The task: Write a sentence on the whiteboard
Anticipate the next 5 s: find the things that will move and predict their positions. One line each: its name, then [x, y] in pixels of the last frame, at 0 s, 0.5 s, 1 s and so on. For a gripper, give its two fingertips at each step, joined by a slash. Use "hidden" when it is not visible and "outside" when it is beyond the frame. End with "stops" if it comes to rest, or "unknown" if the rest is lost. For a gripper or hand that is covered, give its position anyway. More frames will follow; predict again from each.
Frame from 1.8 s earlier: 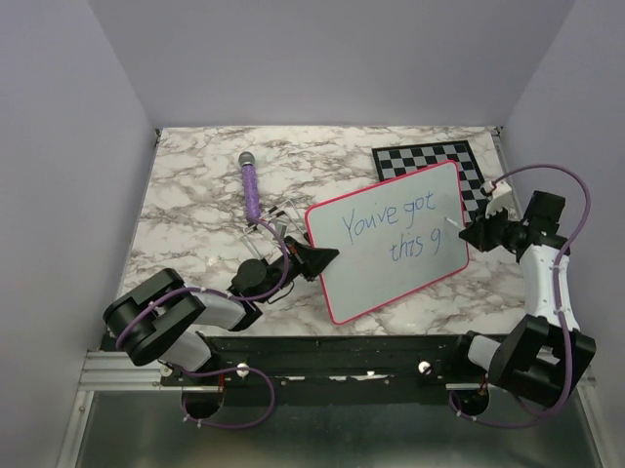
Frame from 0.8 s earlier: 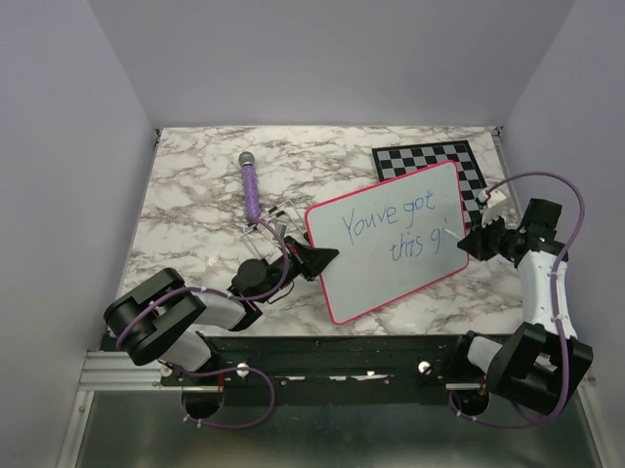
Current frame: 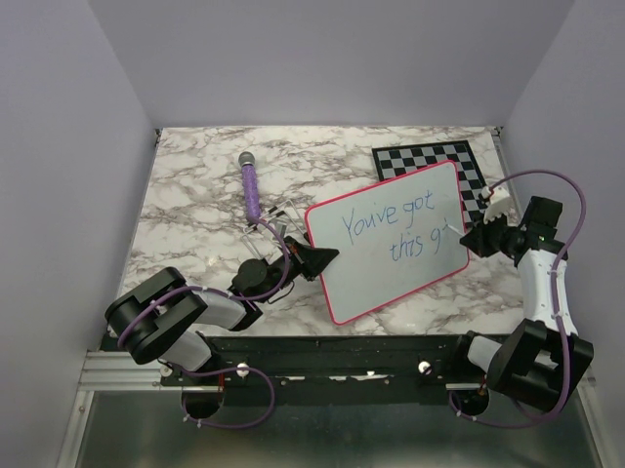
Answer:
white marker pen: [469, 239] [467, 249] [470, 244] [475, 234] [475, 232] [475, 230] [475, 227] [473, 228] [473, 232] [473, 240] [471, 251]
robot's right gripper: [463, 239]/[465, 238] [461, 247]/[463, 246] [462, 250]/[464, 249] [469, 234]/[470, 233] [469, 233]/[471, 232] [467, 232]/[469, 231] [468, 226]/[470, 226] [466, 227]/[468, 226] [465, 232]/[467, 231] [467, 239]/[468, 239] [464, 254]/[466, 253]

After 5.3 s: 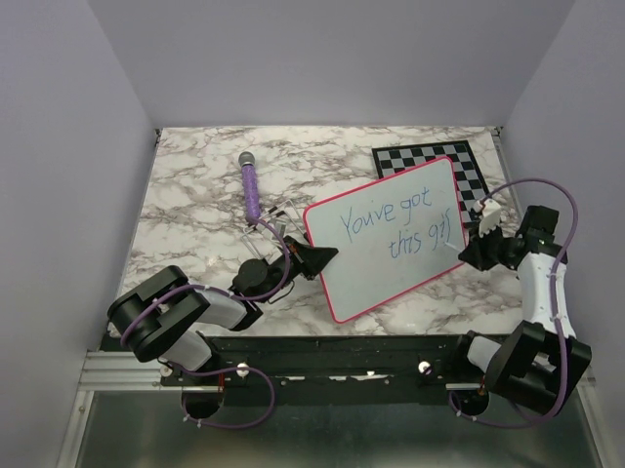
white marker pen: [469, 255] [473, 236] [472, 235] [474, 232] [479, 227] stops
robot's right gripper: [462, 255]/[464, 254] [466, 237]/[468, 236] [465, 236]/[466, 235] [466, 233]/[468, 232] [471, 227]/[473, 226] stops

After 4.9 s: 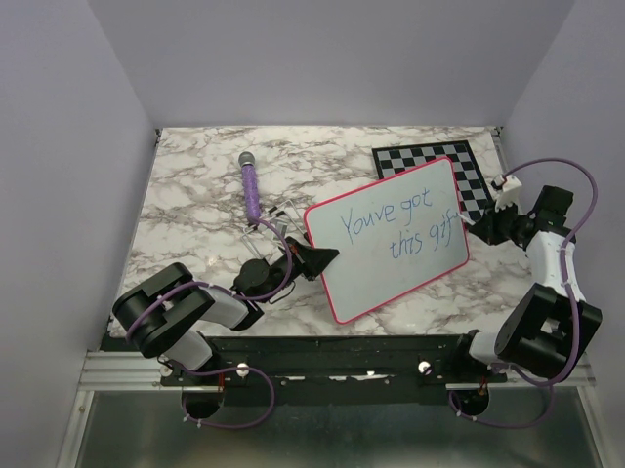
red-framed whiteboard: [389, 237] [389, 237] [389, 237] [390, 237] [391, 237] [387, 238] [378, 228] [366, 212] [330, 193] [281, 175] [274, 191]
white marker pen: [478, 227] [478, 235] [480, 241] [478, 233] [474, 223] [468, 220] [466, 219] [465, 219] [464, 221] [463, 224] [460, 227]
robot's left gripper: [338, 250]/[338, 250] [338, 250]/[338, 250] [337, 250]/[337, 250] [338, 250]/[338, 250] [341, 247]/[341, 247] [338, 244]/[338, 244] [328, 238]/[328, 238] [318, 223]/[318, 223] [284, 200]/[284, 200] [231, 188]/[231, 188] [220, 203]/[220, 203]
robot's right gripper: [472, 228]/[474, 227] [471, 237]/[473, 236] [473, 243]/[474, 242] [476, 237]/[478, 236] [468, 225]/[471, 224] [463, 219]/[465, 217] [460, 221]/[461, 219] [459, 220]/[461, 219] [459, 220]/[461, 218] [455, 225]/[456, 224] [451, 229]/[453, 227]

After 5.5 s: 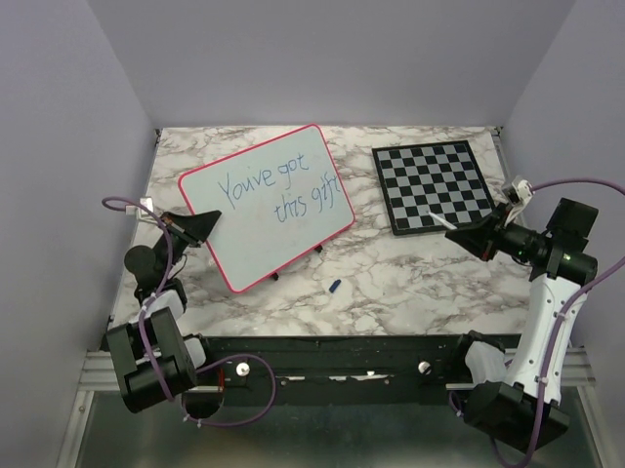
robot's left gripper: [216, 208]/[216, 208] [211, 199]/[211, 199] [209, 203]/[209, 203] [211, 210]/[211, 210] [210, 206]/[210, 206] [212, 205]/[212, 205] [214, 212]/[215, 212] [213, 213]/[216, 214] [210, 213]/[218, 217] stops

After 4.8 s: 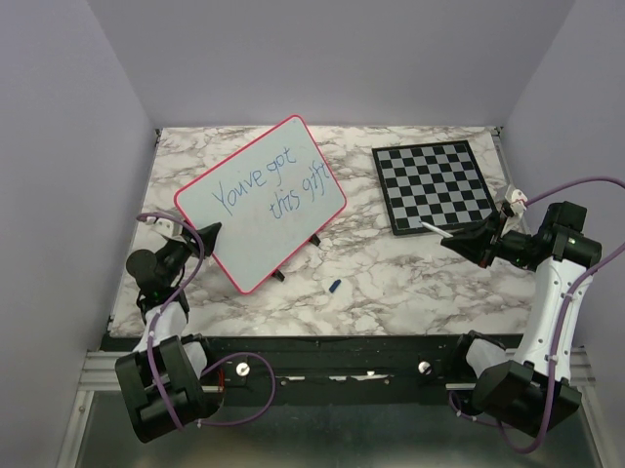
red-framed whiteboard: [262, 203] [263, 202] [264, 201] [264, 201] [263, 203] [264, 203] [268, 199] [268, 183] [268, 172] stops
wire easel stand with black feet: [280, 235] [280, 235] [280, 235] [281, 235] [282, 235] [282, 235] [282, 235] [270, 221] [261, 211] stops
robot's left gripper: [204, 215]/[217, 221] [209, 214]/[223, 222] [206, 216]/[222, 223] [202, 217]/[222, 226] [195, 218]/[221, 228] [196, 222]/[219, 232] [200, 224]/[221, 234] [194, 224]/[216, 236] [187, 222]/[211, 232] [152, 217]/[189, 217] [154, 195]/[182, 180]

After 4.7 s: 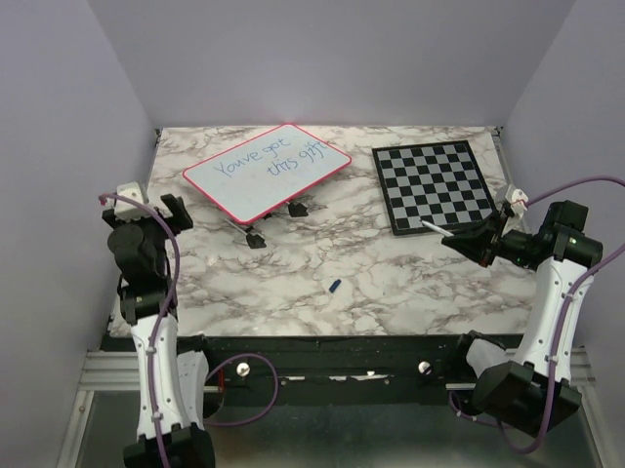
red-framed whiteboard: [268, 172] [268, 172] [268, 172] [268, 172] [274, 171] [268, 169] [249, 169] [245, 187] [243, 198] [243, 201] [240, 203]
wire easel stand with black feet: [261, 211] [261, 211] [261, 211] [261, 211] [271, 229] [281, 237] stops
robot's left gripper: [143, 206]/[178, 197] [160, 209]/[181, 191] [181, 202]/[194, 183] [200, 187]/[205, 174] [211, 160]/[211, 160] [204, 143]/[204, 143] [194, 153]/[194, 153] [196, 187]/[196, 187] [197, 214]/[197, 214] [200, 224]/[200, 224] [198, 225]/[198, 225]

